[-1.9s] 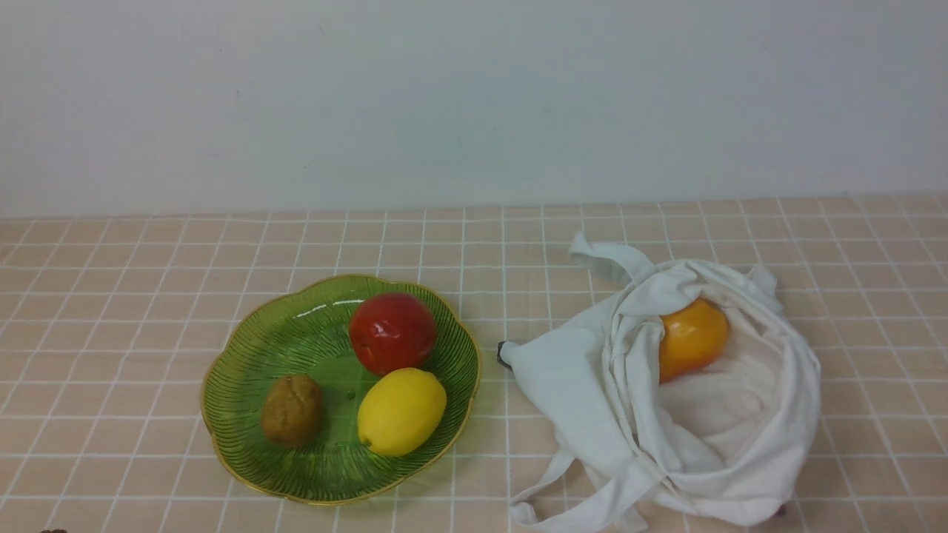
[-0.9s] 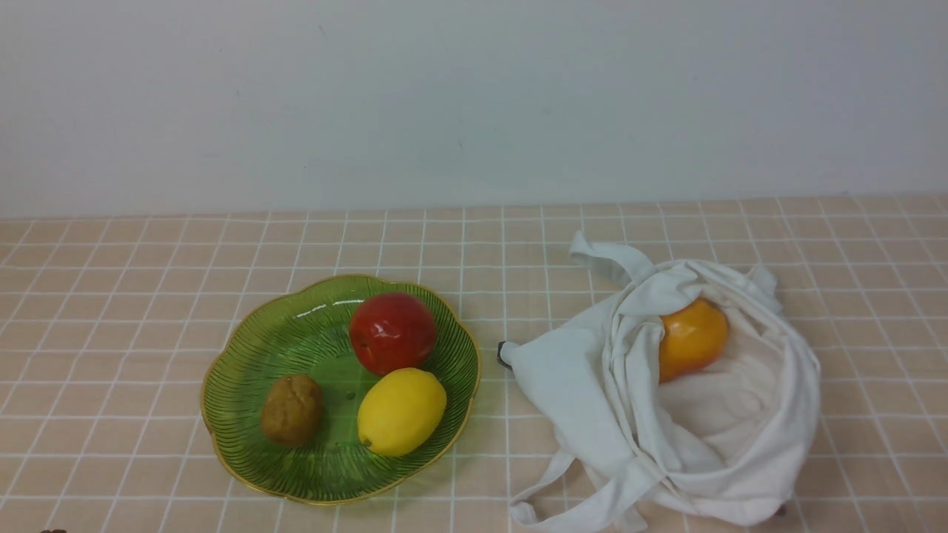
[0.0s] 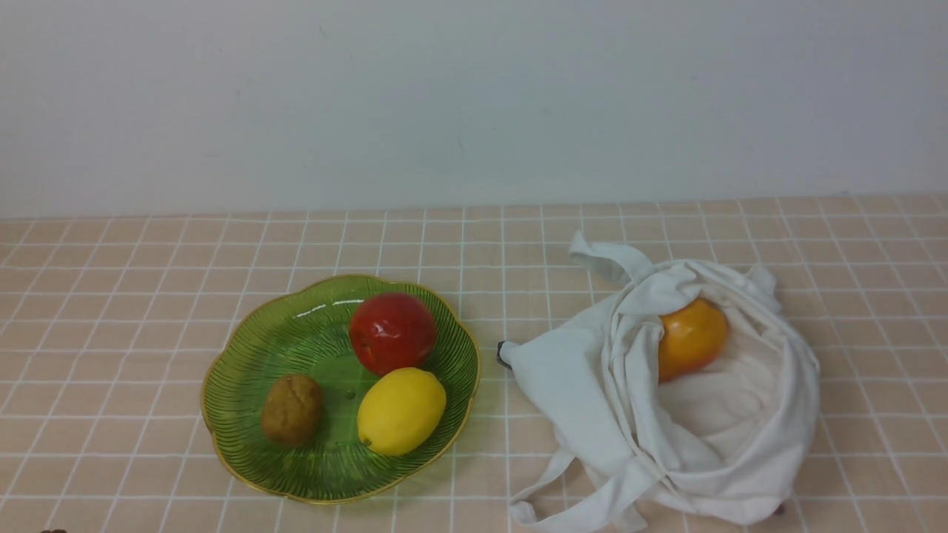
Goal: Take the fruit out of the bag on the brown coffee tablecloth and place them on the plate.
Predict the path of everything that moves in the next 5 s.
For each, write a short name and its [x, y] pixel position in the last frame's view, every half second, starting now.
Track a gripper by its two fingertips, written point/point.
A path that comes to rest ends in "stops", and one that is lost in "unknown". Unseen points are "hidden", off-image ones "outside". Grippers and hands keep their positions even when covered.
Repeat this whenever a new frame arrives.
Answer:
orange pear: [683, 339] [683, 339] [689, 340] [694, 340] [697, 338] [694, 333] [691, 329] [732, 339] [547, 324] [348, 373] [334, 401]
brown kiwi: [292, 410] [292, 410] [292, 410] [292, 410] [292, 410] [292, 410] [292, 410] [292, 410] [292, 410] [292, 410] [273, 403]
robot's right gripper: outside [743, 359]/[743, 359] [705, 333]/[721, 334] [665, 312]/[736, 331] [705, 348]/[784, 346] [678, 320]/[749, 323] [668, 317]/[731, 322] [709, 328]/[779, 327] [625, 249]/[693, 247] [334, 369]/[398, 342] [299, 413]/[359, 383]

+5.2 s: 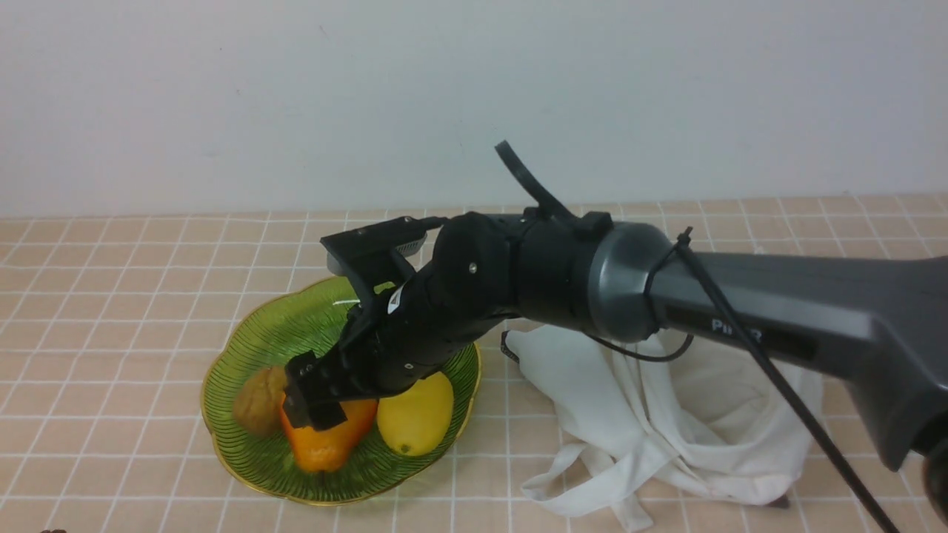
robot's right gripper: [294, 414]/[363, 379] [385, 270]/[423, 254] outside outside outside outside outside outside stops

